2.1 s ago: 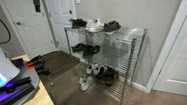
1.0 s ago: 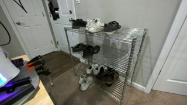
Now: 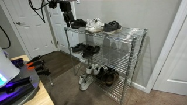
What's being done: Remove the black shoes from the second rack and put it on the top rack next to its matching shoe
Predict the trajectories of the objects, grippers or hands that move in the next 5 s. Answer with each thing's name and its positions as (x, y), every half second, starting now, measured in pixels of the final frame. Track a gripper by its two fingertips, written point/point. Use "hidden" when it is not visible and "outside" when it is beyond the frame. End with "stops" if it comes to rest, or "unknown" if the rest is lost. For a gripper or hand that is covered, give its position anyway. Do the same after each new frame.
gripper: (72, 28)/(69, 27) (79, 25)/(75, 25) (80, 26)/(76, 26) (80, 26)/(76, 26) (79, 28)/(75, 28) (83, 31)/(79, 31) (88, 41)/(84, 39) (89, 47)/(85, 45) (89, 47)/(85, 45) (89, 49)/(85, 46) (89, 52)/(86, 49)

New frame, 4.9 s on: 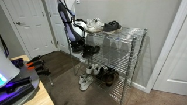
black Nike sneaker: (91, 51) (91, 52) (89, 52) (86, 53) (83, 54) (78, 53) (74, 50) (72, 46) (70, 42) (60, 40) (49, 37)
gripper: (89, 52)/(86, 49) (90, 54)/(87, 52) (90, 54)/(89, 53) (87, 55)/(86, 55) (80, 56)/(80, 56) (76, 55)/(75, 55) (71, 52)/(71, 52) (68, 47)/(68, 47) (67, 41)/(67, 41) (57, 40)/(57, 40) (37, 41)/(37, 41)

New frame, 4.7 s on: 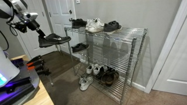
black Nike sneaker: (54, 40) (45, 35) (43, 33) (43, 32) (48, 24) (56, 15) (66, 10) (67, 14) (68, 17) (72, 15) (79, 14)
gripper: (49, 40)/(49, 40) (29, 39)/(29, 39) (37, 32)/(37, 32) (37, 32)/(37, 32) (41, 25)/(42, 25) (49, 15)/(50, 15) (60, 11)/(60, 11) (64, 16)/(64, 17) (63, 17)/(63, 17) (67, 14)/(67, 14) (74, 15)/(74, 15)

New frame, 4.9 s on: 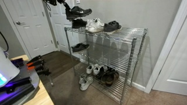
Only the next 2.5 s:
black Nike sneaker: (78, 13) (81, 16) (84, 20) (85, 21) (83, 24) (82, 24)
gripper: (73, 13)/(73, 13) (77, 18)/(77, 18) (82, 19)/(82, 19) (84, 20)/(84, 20) (83, 19)/(83, 20) (79, 12)/(78, 13)

